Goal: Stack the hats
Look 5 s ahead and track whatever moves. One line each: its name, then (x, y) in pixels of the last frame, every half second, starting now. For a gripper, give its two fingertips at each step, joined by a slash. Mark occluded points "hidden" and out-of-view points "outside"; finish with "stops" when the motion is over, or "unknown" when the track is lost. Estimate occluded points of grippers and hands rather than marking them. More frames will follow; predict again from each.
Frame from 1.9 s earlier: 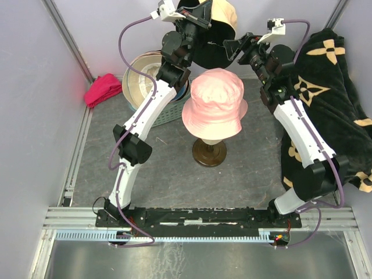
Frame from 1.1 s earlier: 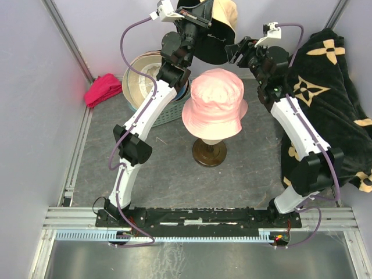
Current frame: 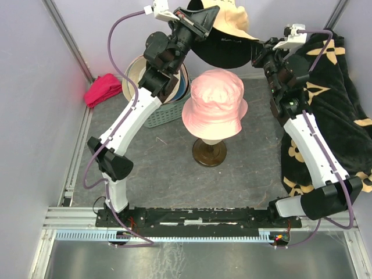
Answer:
peach bucket hat with black script: (224, 33) (225, 45) (224, 52) (221, 56) (209, 59) (220, 64) (224, 69) (223, 79) (220, 85) (217, 92) (214, 98)
robot's left gripper: (216, 6)/(216, 6) (218, 27)/(218, 27) (215, 43)/(215, 43) (207, 56)/(207, 56) (194, 55)/(194, 55) (211, 62)/(211, 62) (218, 68)/(218, 68) (212, 87)/(212, 87) (200, 99)/(200, 99) (191, 107)/(191, 107) (186, 117)/(186, 117)
robot's right gripper: (255, 40)/(256, 40) (257, 50)/(258, 50) (257, 55)/(258, 55) (255, 62)/(256, 62) (270, 67)/(271, 68) (267, 70)/(278, 71) (275, 73)/(284, 77) (265, 87)/(272, 92) (257, 95)/(263, 100) (255, 87)/(262, 93) (250, 83)/(257, 89)

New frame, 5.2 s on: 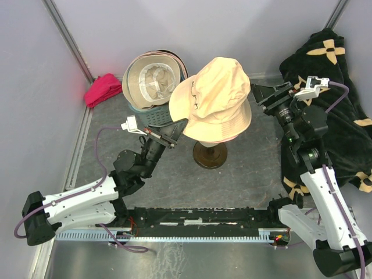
robot's left gripper: (187, 119)/(187, 119) (191, 121)/(191, 121) (191, 122)/(191, 122) (192, 124)/(193, 123) (182, 126)/(184, 123) (162, 110)/(167, 105) (163, 92)/(166, 86) (174, 85)/(173, 81) (180, 85)/(180, 82) (183, 83)/(183, 83) (181, 93)/(181, 93)
robot's right gripper: (251, 84)/(258, 89) (255, 99)/(260, 106) (251, 99)/(254, 108) (250, 94)/(251, 101) (248, 94)/(248, 101) (248, 93)/(247, 100) (248, 93)/(248, 100) (249, 93)/(248, 100) (247, 93)/(247, 99) (246, 96)/(246, 96) (247, 95)/(247, 95)

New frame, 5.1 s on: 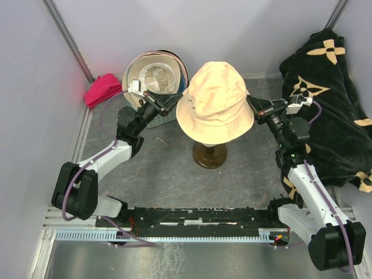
robot's left gripper: (181, 94)/(181, 94) (185, 97)/(185, 97) (187, 103)/(187, 103) (187, 104)/(187, 104) (185, 112)/(186, 110) (176, 112)/(178, 110) (153, 98)/(156, 95) (164, 64)/(171, 60) (169, 66)/(178, 64) (175, 70)/(184, 69) (174, 74)/(181, 73)
robot's right gripper: (247, 96)/(247, 96) (247, 101)/(247, 101) (246, 104)/(246, 104) (246, 105)/(246, 105) (245, 106)/(246, 109) (248, 110)/(249, 115) (263, 94)/(266, 101) (266, 77)/(270, 84) (264, 80)/(270, 87) stops

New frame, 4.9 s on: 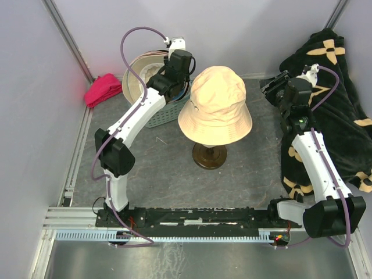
beige bucket hat: (152, 81) (152, 81) (151, 80) (149, 76) (147, 73) (143, 68) (142, 56) (143, 42) (157, 33) (175, 27) (188, 23)
robot's left gripper: (174, 73)/(182, 72) (175, 73)/(177, 73) (174, 74)/(174, 74) (165, 65)/(165, 65) (159, 59)/(159, 59) (151, 44)/(151, 44) (146, 34)/(146, 34) (138, 9)/(138, 9) outside outside outside
robot's right gripper: (262, 81)/(269, 88) (262, 81)/(269, 88) (262, 81)/(269, 88) (262, 81)/(269, 88) (263, 80)/(270, 87) (265, 77)/(272, 84) (264, 61)/(272, 66) (250, 40)/(258, 42) (227, 31)/(230, 36) (203, 32)/(204, 40) (207, 17)/(203, 29)

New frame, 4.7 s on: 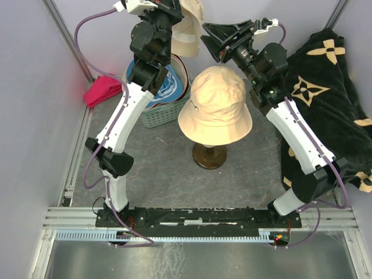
beige bucket hat: (183, 24) (192, 23) (199, 20) (204, 19) (209, 17) (214, 20) (219, 29) (221, 38) (220, 46) (219, 59) (220, 64)
robot's left gripper: outside outside outside outside outside outside (216, 19)/(216, 19) (211, 38)/(211, 38) (204, 50)/(204, 50) (198, 71)/(198, 71) (197, 79)/(197, 79)
robot's right gripper: (204, 25)/(203, 35) (205, 17)/(200, 31) (221, 8)/(213, 22) (224, 5)/(215, 20) (230, 11)/(222, 23) (236, 20)/(236, 20) (241, 32)/(241, 32) (243, 42)/(243, 42) (245, 48)/(245, 48) (244, 65)/(244, 65) (244, 72)/(244, 72)

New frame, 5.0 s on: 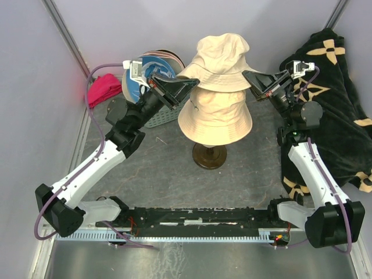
beige bucket hat: (220, 64) (219, 70) (219, 74) (219, 74) (221, 77) (222, 85) (220, 90) (218, 94) stops
robot's left gripper: (197, 78)/(197, 78) (195, 86)/(195, 86) (194, 93)/(194, 93) (194, 91)/(194, 91) (196, 96)/(196, 96) (197, 105)/(197, 105) (195, 120)/(195, 120) (195, 125)/(195, 125) (194, 124)/(194, 124) (183, 119)/(184, 119) (174, 113)/(175, 112)
robot's right gripper: (244, 71)/(244, 71) (243, 78)/(243, 78) (243, 83)/(243, 83) (243, 83)/(243, 83) (244, 89)/(244, 89) (244, 95)/(244, 95) (241, 104)/(241, 104) (240, 107)/(240, 107) (239, 108)/(239, 108) (242, 107)/(242, 107) (242, 105)/(242, 106)

